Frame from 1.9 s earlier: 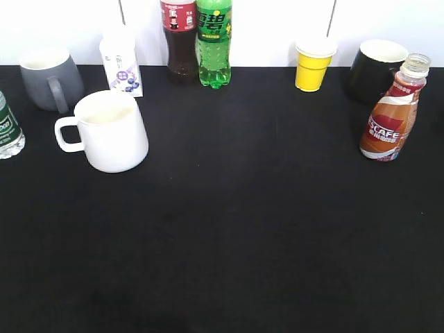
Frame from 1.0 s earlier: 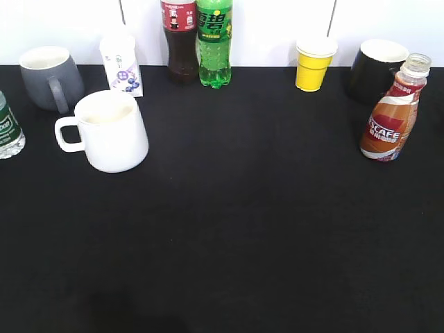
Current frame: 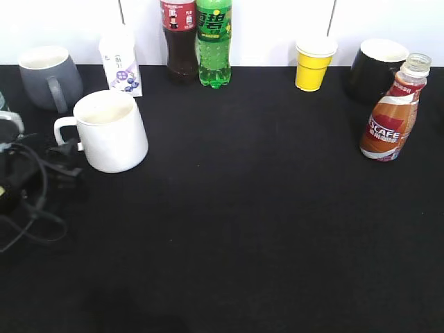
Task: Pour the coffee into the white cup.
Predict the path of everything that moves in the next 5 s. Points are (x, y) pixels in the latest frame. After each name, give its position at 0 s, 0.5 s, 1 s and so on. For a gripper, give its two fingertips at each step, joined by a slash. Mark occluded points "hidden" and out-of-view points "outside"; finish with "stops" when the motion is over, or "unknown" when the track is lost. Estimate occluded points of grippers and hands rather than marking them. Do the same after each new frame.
white mug: (109, 130) (129, 122) (149, 114) (159, 110) (161, 110) (161, 111) (162, 112) (210, 119) (272, 109) (288, 108) (288, 110)
Nescafe coffee bottle: (393, 112) (393, 112) (393, 112) (393, 112) (393, 112) (393, 112) (398, 114) (400, 55) (377, 26) (367, 23) (366, 22)
robot's left gripper: (38, 141)/(71, 145) (57, 120)/(82, 122) (104, 74)/(108, 76) (137, 76)/(141, 78) (137, 79)/(141, 81) (137, 79)/(141, 81) (139, 80)/(142, 82) (180, 85)/(184, 87) (260, 63)/(263, 65) stops
robot's right gripper: outside outside outside outside (436, 134)/outside (375, 141)/(415, 139) (365, 124)/(396, 122) (355, 95)/(387, 75) (336, 36)/outside (342, 38)/outside (350, 30)/outside

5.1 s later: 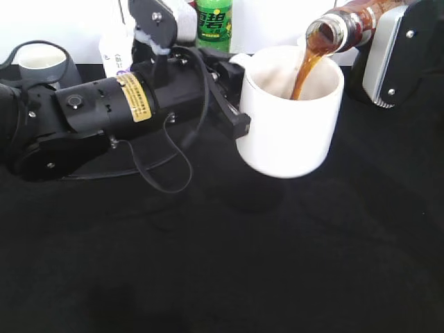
white mug: (289, 111) (289, 109) (273, 108) (205, 112) (137, 116) (128, 115) stops
Nescafe coffee bottle: (367, 22) (372, 17) (376, 13) (378, 10) (380, 7) (380, 8) (358, 50) (344, 91) (342, 99) stops
robot's left gripper: (261, 66)/(265, 69) (261, 73)/(265, 76) (257, 51)/(261, 54) (129, 77)/(133, 78) (87, 103)/(91, 104) (81, 104)/(99, 105) (52, 97)/(73, 101) (48, 85)/(69, 90) (33, 134)/(55, 137) outside outside
robot's right gripper: (353, 27)/outside (358, 23)/outside (347, 18)/outside (345, 8)/outside (345, 8)/outside (345, 8)/outside (327, 70)/(358, 63) (314, 114)/(342, 109) (352, 132)/(391, 124) outside outside

